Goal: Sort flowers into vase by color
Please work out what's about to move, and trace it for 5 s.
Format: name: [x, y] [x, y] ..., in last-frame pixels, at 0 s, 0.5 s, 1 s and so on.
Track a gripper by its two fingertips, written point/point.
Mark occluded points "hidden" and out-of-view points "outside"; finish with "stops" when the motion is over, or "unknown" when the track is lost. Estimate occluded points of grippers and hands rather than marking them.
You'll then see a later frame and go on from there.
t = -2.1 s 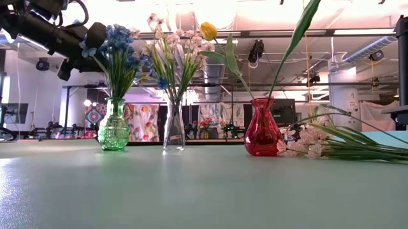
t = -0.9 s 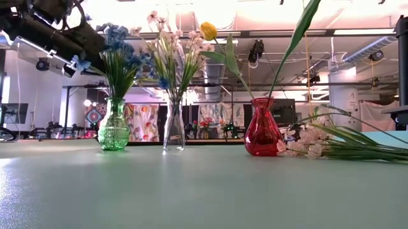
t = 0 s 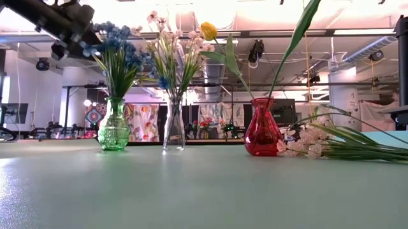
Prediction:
white flower bunch: [342, 142] [342, 142] [342, 142] [342, 142] [342, 142] [342, 142] [342, 142] [340, 141] [339, 139] [340, 114] [341, 42]
yellow tulip: [294, 42] [294, 42] [298, 42] [316, 43] [313, 46] stops
robot's left gripper: [103, 61]/[109, 56] [82, 35]/[90, 25] outside outside outside outside outside outside outside outside outside
robot's right gripper: outside outside outside outside/[342, 2] [363, 30]/[368, 41] [390, 68]/[397, 70] [383, 126]/[390, 125] [373, 143]/[377, 141] [382, 141]/[382, 141] [402, 100]/[402, 100] outside

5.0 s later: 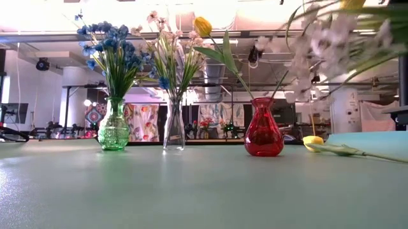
white flower bunch: [341, 42] hidden hidden hidden hidden hidden hidden [197, 13] [185, 18] [196, 26] [200, 28]

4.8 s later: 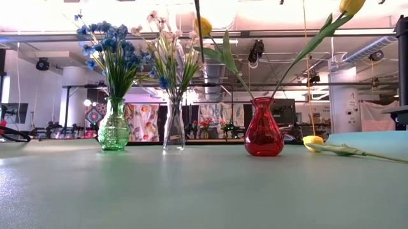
white flower bunch: [200, 27] [201, 29] [209, 22] [200, 21] [190, 20] [183, 21] [183, 32] [180, 39] [179, 43] [178, 46] [177, 48]
robot's right gripper: outside outside outside outside outside outside [188, 6]/[189, 7] [183, 21]/[184, 21] [178, 35]/[178, 35] [177, 40]/[178, 40] [176, 41]/[179, 42]

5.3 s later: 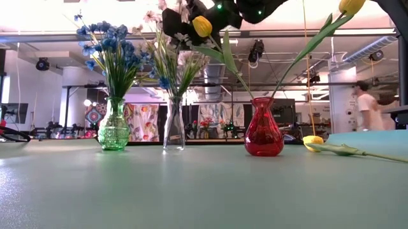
white flower bunch: [177, 50] [178, 59] [180, 68] stops
robot's right gripper: [174, 44]/[181, 47] [176, 46]/[189, 49] [183, 39]/[199, 42] [182, 0]/[197, 7] outside outside outside outside [387, 62]/outside [353, 106]/[377, 109] [335, 130]/[358, 132]

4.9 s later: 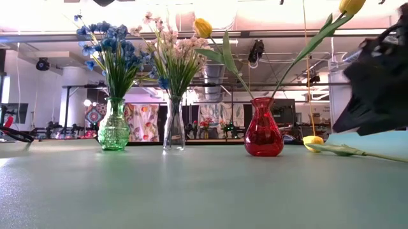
yellow tulip: [340, 149] [340, 149] [338, 149] [337, 149] [334, 148] [343, 133] [293, 3] hidden hidden hidden hidden
robot's right gripper: [339, 127]/[361, 129] [342, 142]/[365, 141] [346, 148]/[362, 148] [350, 155]/[359, 154] [355, 154]/[357, 154] [370, 129]/[371, 129] outside outside outside outside outside

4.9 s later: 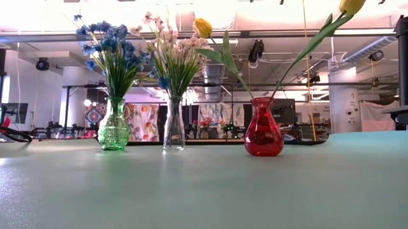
yellow tulip: hidden [204, 20] [202, 21] [215, 21] [268, 25] [268, 31] [265, 34] [262, 37] [259, 54] [264, 60] [267, 64]
robot's right gripper: outside outside outside outside outside outside [254, 18]/[255, 19] [250, 20]/[257, 25] [246, 12]/[260, 22] outside/[262, 0] outside

